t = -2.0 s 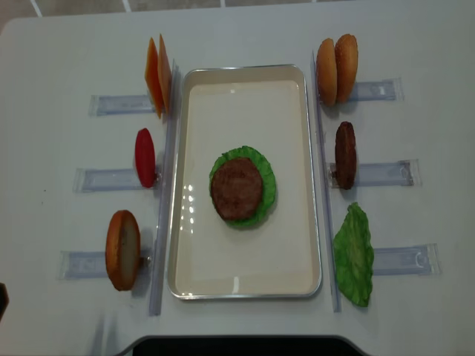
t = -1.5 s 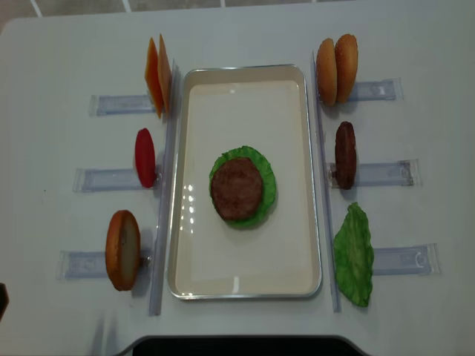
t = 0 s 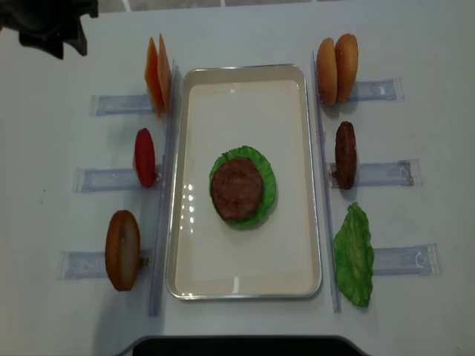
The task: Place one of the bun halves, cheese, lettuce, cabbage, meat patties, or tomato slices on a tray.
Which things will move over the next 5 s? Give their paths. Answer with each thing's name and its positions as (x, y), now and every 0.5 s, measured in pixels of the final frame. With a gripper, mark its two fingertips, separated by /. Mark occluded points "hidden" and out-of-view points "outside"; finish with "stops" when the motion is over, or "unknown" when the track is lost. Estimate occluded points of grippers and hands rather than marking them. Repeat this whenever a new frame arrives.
orange cheese slice: (164, 74) (164, 74) (164, 74) (164, 74) (164, 74) (164, 74) (164, 74) (166, 75) (174, 47) (172, 75) (182, 129)
black robot gripper: (62, 59)/(85, 55) (127, 32)/(149, 28) (153, 23)/(173, 18) (159, 38)/(178, 33) (154, 37)/(173, 34) (153, 43)/(172, 39) (153, 49)/(171, 45) (161, 57)/(171, 55) outside (160, 95)/(167, 92) (176, 108)/(183, 103)

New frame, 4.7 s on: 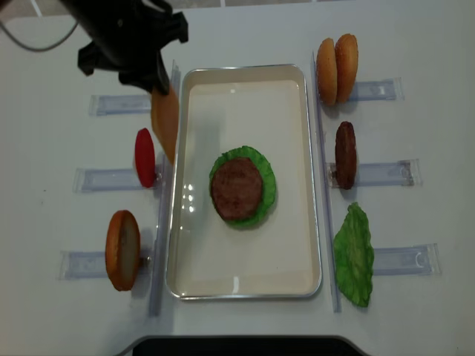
orange cheese slice: (165, 119) (195, 138) (225, 157) (237, 170) (236, 178) (236, 187) (234, 191) stops
brown meat patty: (236, 188) (236, 188) (236, 188) (237, 190) (238, 193) (240, 197) stops
black robot gripper: (160, 95)/(167, 92) (189, 118)/(196, 112) (219, 140)/(225, 133) (229, 156)/(235, 148) (227, 168)/(233, 160) (225, 180)/(231, 172) (193, 165)/(214, 155) (116, 102)/(149, 96) (55, 89)/(87, 85) (14, 172)/(48, 168) (1, 246)/(31, 237)

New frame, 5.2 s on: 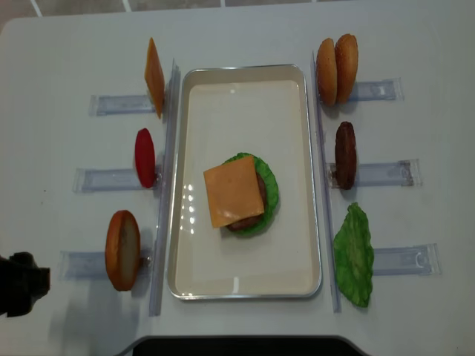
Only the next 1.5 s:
black robot gripper: (0, 268)/(28, 258) (0, 283)/(14, 278) (0, 289)/(10, 282) (0, 289)/(10, 282)

